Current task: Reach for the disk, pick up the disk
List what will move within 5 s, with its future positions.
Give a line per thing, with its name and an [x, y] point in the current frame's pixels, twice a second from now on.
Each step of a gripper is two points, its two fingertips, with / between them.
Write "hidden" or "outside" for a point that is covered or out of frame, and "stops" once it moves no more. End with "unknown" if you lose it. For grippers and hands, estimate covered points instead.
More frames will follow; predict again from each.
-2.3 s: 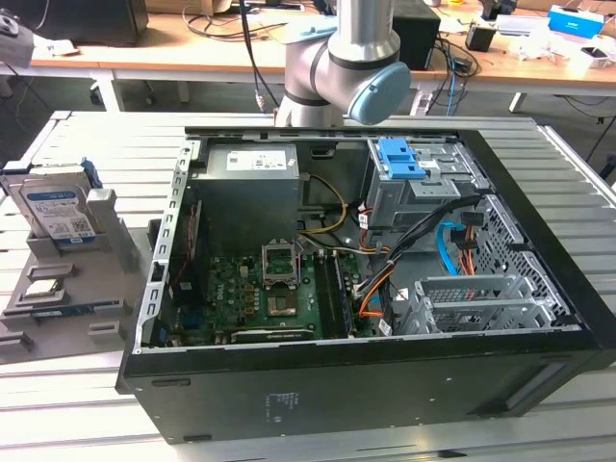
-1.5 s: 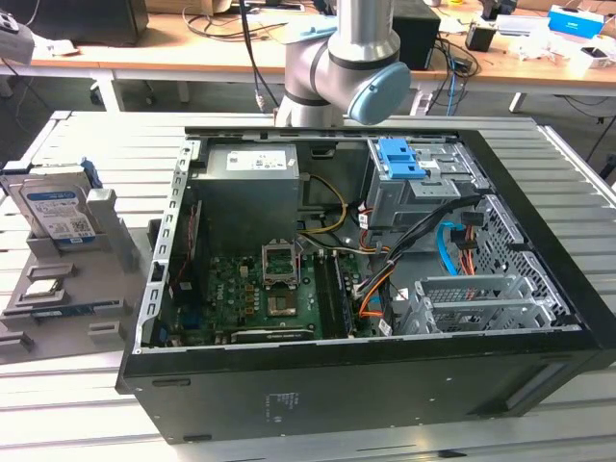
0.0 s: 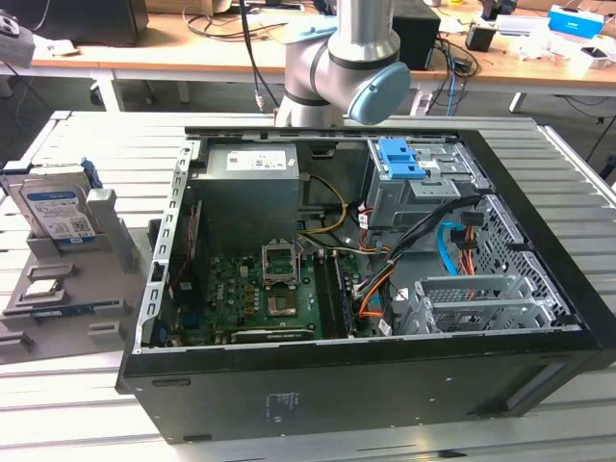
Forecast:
gripper: [21, 219]/[21, 220] [25, 212]/[17, 227] [31, 201]/[17, 226] [38, 189]/[25, 212] [42, 185]/[31, 207] [49, 183]/[39, 204] [51, 185]/[41, 206] [53, 191]/[45, 212] [57, 198]/[50, 219] [63, 208]/[56, 228] [64, 210]/[58, 231]

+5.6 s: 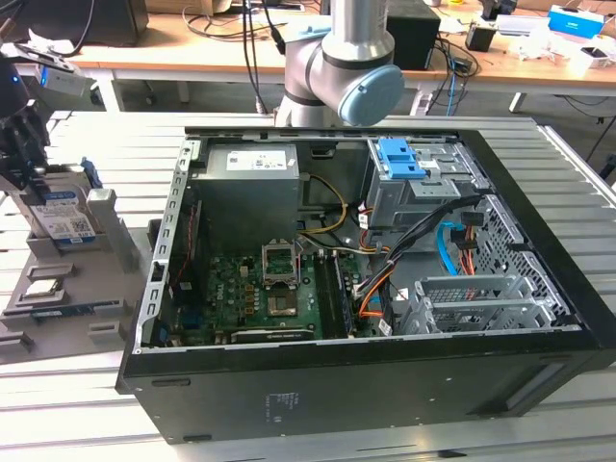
hard disk in blue caddy: [62, 208] [62, 208] [62, 208] [62, 208] [61, 208] [61, 208] [60, 208] [59, 206] [57, 201] [54, 196] [51, 190]
gripper: [69, 210]/[63, 231] [66, 211]/[60, 231] [65, 211]/[58, 231] [64, 213]/[59, 230] [63, 214]/[59, 229] [63, 214]/[59, 229] [63, 214]/[59, 229] [62, 213]/[58, 227] [59, 207]/[54, 221] [56, 202]/[52, 217] [53, 196]/[48, 211]

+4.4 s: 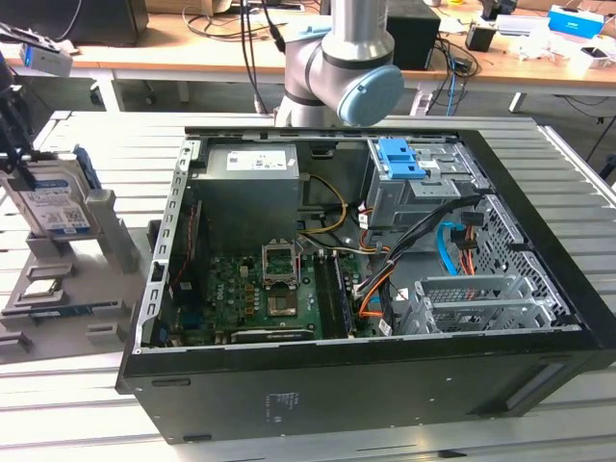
hard disk in blue caddy: [55, 197] [52, 192] [49, 185] [46, 178] [43, 171] [41, 167] [37, 159] [33, 151] [30, 144] [27, 137] [25, 130]
gripper: [57, 203]/[52, 218] [54, 198]/[49, 212] [50, 191]/[46, 206] [46, 183]/[41, 198] [43, 178]/[38, 192] [41, 173]/[35, 188] [37, 166]/[31, 181] [33, 157]/[26, 172] [29, 151]/[23, 165] [26, 145]/[20, 159] [23, 139]/[17, 153]

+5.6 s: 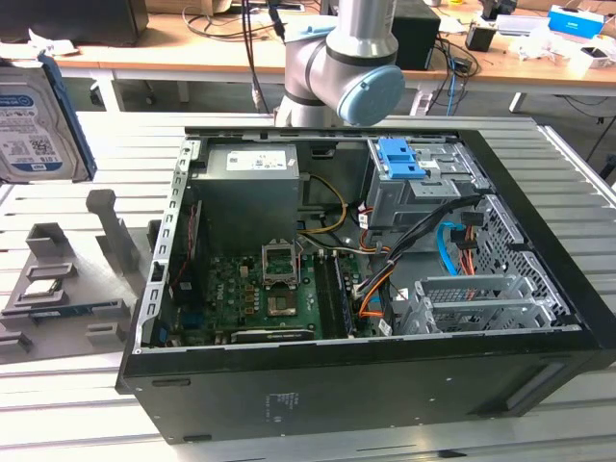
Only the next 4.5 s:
hard disk in blue caddy: [21, 122] [18, 113] [15, 106] [13, 98] [10, 89] [8, 81] [6, 72] [4, 63] [2, 55] [0, 44]
gripper: [20, 131]/[13, 145] [16, 123]/[9, 137] [13, 116]/[6, 130] [10, 108]/[2, 122] [7, 101]/outside [3, 93]/outside outside outside outside outside

